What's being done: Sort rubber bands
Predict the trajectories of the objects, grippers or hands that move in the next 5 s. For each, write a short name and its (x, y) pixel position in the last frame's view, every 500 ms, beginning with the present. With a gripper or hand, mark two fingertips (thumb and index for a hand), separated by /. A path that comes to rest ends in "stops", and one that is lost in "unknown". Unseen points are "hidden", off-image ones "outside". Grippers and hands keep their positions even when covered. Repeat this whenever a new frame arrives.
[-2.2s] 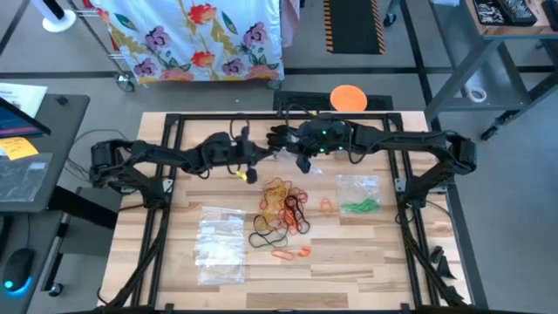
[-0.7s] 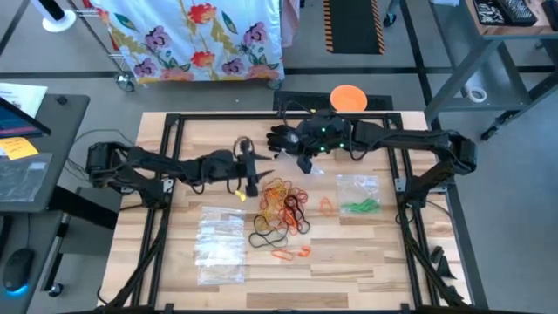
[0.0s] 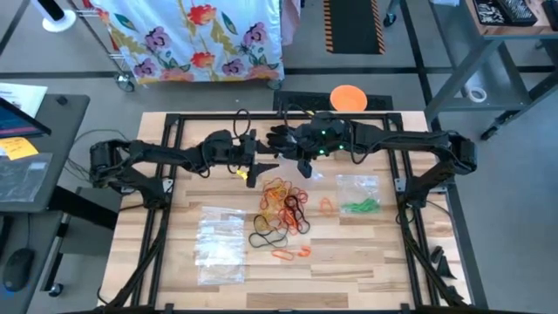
clear plastic zip bag: (299, 168) (296, 170) (296, 170) (289, 177) (281, 189) (276, 197) (276, 197) (275, 190) (286, 168) (289, 161) (284, 186)
robot's left gripper: (279, 153)/(279, 165) (280, 158)/(280, 169) (280, 164)/(280, 164) (279, 171)/(279, 171) (275, 180)/(275, 180) (272, 181)/(272, 181) (271, 183)/(271, 183) (271, 183)/(271, 183) (262, 155)/(261, 162) (266, 149)/(267, 157) (271, 170)/(268, 177)
robot's right gripper: (283, 157)/(283, 157) (280, 156)/(280, 156) (281, 158)/(281, 157) (281, 167)/(279, 156) (278, 172)/(275, 162) (274, 180)/(270, 171) (273, 181)/(270, 173) (271, 176)/(271, 175) (279, 152)/(279, 152) (278, 149)/(278, 149) (273, 161)/(273, 161)

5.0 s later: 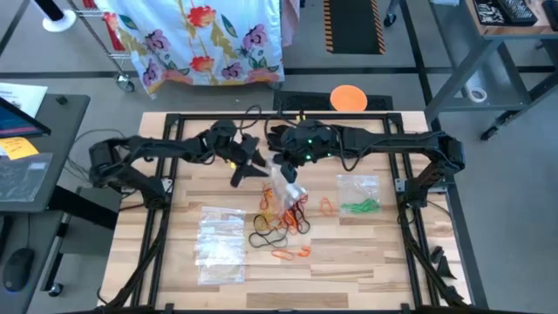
clear plastic zip bag: (284, 186) (282, 183) (277, 186) (270, 193) (271, 196) (271, 197) (272, 194) (270, 189) (264, 192) stops
human hand with wristwatch: outside outside outside outside outside (538, 138)/(544, 146) (486, 132)/(489, 140) (438, 122)/(436, 130) (438, 127)/(435, 134) (464, 93)/(457, 92) (510, 36)/(502, 28)
robot's left gripper: (271, 170)/(268, 177) (268, 185)/(266, 187) (262, 196)/(262, 196) (257, 198)/(257, 198) (255, 203)/(255, 203) (256, 203)/(256, 203) (259, 199)/(259, 199) (259, 166)/(255, 170) (254, 162)/(252, 167) (254, 177)/(253, 184) (256, 182)/(256, 186)
robot's right gripper: (273, 161)/(273, 161) (273, 158)/(273, 158) (272, 166)/(271, 158) (273, 173)/(268, 160) (272, 173)/(269, 166) (271, 174)/(269, 169) (271, 171)/(271, 171) (282, 156)/(282, 156) (289, 156)/(289, 156) (298, 156)/(298, 156) (300, 160)/(300, 160)

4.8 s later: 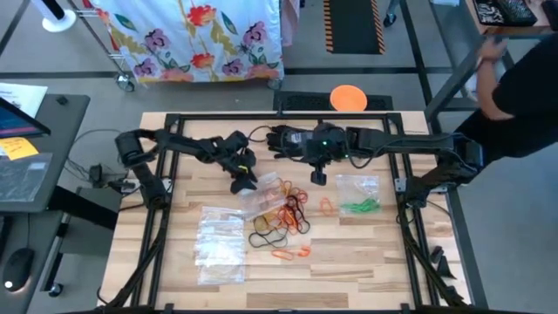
clear plastic zip bag: (262, 195) (262, 192) (263, 191) (264, 191) (264, 190) (267, 189) (270, 180) (271, 174) stops
human hand with wristwatch: (505, 44)/(497, 37) (518, 25)/(510, 14) (521, 24)/(512, 15) (530, 20)/(525, 12) (541, 18)/(537, 10) (548, 8)/(543, 3) outside outside outside outside outside
robot's left gripper: (257, 184)/(256, 191) (261, 177)/(261, 178) (261, 173)/(260, 179) (264, 166)/(265, 175) (261, 172)/(262, 181) (264, 177)/(264, 177) (261, 160)/(261, 160) (262, 157)/(262, 157) (265, 160)/(265, 160) stops
robot's right gripper: (301, 161)/(301, 161) (299, 162)/(299, 162) (300, 162)/(300, 162) (300, 162)/(300, 162) (300, 162)/(300, 161) (299, 161)/(299, 161) (272, 163)/(273, 160) (273, 163)/(276, 154) stops

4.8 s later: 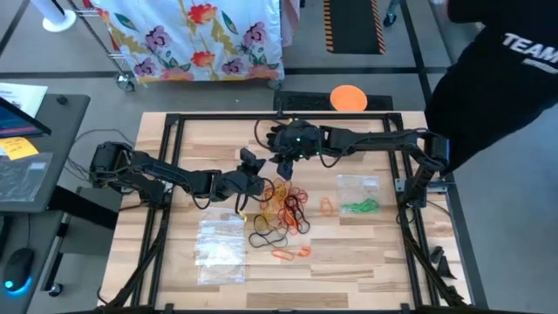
clear plastic zip bag: (271, 173) (271, 173) (271, 173) (272, 172) (270, 170) (269, 166) (268, 161) (273, 145) (282, 139) (288, 141) (289, 141)
human hand with wristwatch: outside outside outside outside outside outside outside (535, 91)/(530, 93) (541, 80)/(535, 84) (546, 70)/(541, 75) outside
robot's left gripper: (265, 161)/(265, 161) (266, 162)/(266, 162) (266, 162)/(266, 162) (269, 168)/(269, 168) (269, 171)/(269, 171) (272, 177)/(272, 177) (269, 168)/(270, 174) (256, 155)/(260, 164) (264, 191)/(265, 202) (270, 194)/(272, 204) (272, 191)/(272, 201)
robot's right gripper: (270, 160)/(273, 152) (270, 162)/(273, 154) (276, 164)/(278, 156) (279, 158)/(279, 158) (274, 151)/(274, 151) (272, 148)/(272, 148) (274, 146)/(274, 146) (280, 134)/(280, 134) (299, 138)/(299, 138) stops

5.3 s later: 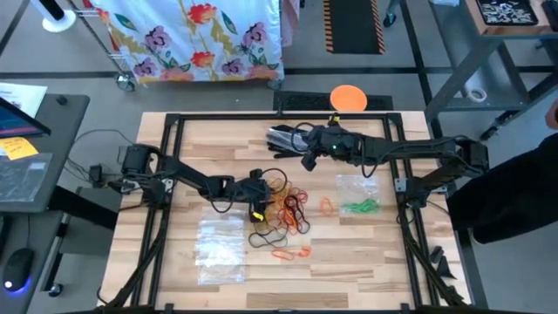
orange rubber band: (272, 191) (272, 191) (274, 189) (262, 181) (253, 176) (252, 177) (252, 178) hidden hidden (279, 154) (289, 152)
robot's left gripper: (275, 192)/(275, 202) (272, 194)/(273, 198) (276, 192)/(276, 192) (265, 176)/(265, 176) (247, 166)/(248, 169) (254, 177)/(255, 180) (247, 170)/(252, 177) (247, 176)/(248, 178) (260, 155)/(260, 155) (287, 146)/(287, 146) (291, 148)/(291, 148)
robot's right gripper: (303, 139)/(303, 139) (303, 139)/(303, 139) (303, 139)/(303, 139) (303, 140)/(303, 140) (302, 140)/(302, 140) (302, 141)/(302, 141) (302, 142)/(302, 142) (302, 143)/(302, 143) (301, 145)/(301, 145) (298, 149)/(298, 149) (298, 150)/(298, 150)

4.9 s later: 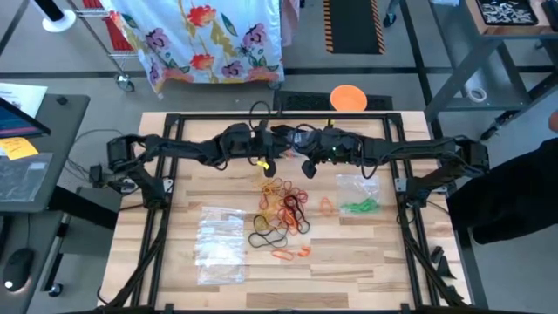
clear plastic zip bag: (290, 144) (291, 140) (292, 140) (291, 137) (290, 133) (289, 129) (288, 128) (291, 133) (297, 136) (302, 137) (305, 138)
orange rubber band: (289, 153) (290, 151) hidden hidden hidden (292, 136) (292, 130) (294, 132) (299, 133) (303, 134) (306, 137)
robot's left gripper: (291, 147)/(291, 147) (287, 148)/(287, 148) (288, 140)/(288, 140) (282, 134)/(283, 134) (283, 132)/(285, 134) (280, 126)/(285, 130) (275, 124)/(279, 129) (250, 145)/(252, 151) (261, 157)/(264, 163) (280, 173)/(281, 179) (309, 186)/(308, 194)
robot's right gripper: (298, 150)/(298, 150) (296, 148)/(296, 148) (294, 155)/(294, 155) (291, 143)/(291, 143) (292, 144)/(292, 144) (292, 143)/(292, 143) (298, 134)/(298, 134) (303, 132)/(303, 132) (310, 132)/(310, 132) (314, 132)/(314, 132) (320, 136)/(320, 136)

